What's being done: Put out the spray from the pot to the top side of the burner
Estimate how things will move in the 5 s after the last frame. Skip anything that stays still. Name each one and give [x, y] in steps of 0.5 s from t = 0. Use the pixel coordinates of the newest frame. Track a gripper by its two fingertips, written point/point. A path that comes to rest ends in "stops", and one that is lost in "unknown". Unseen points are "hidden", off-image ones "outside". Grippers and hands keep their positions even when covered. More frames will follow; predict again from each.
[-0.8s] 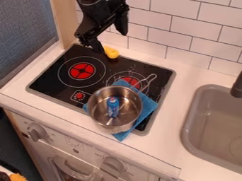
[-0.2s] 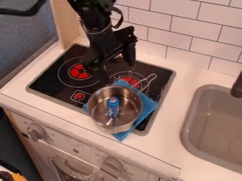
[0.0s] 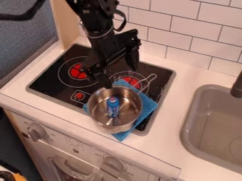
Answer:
small blue can: [113, 107] [113, 107] [111, 109] [110, 110] [117, 110] [121, 80] [126, 50] [104, 40] [82, 41] [74, 47] [74, 49]
black robot gripper: [109, 88]/[135, 70] [104, 106]/[132, 89] [99, 120]/[126, 106] [103, 123]/[120, 114] [111, 121]/[126, 114] [115, 91]/[130, 83] [119, 60]/[135, 53] [99, 49]/[112, 43] [78, 48]/[90, 43] [70, 55]/[82, 50] [68, 60]/[87, 54]

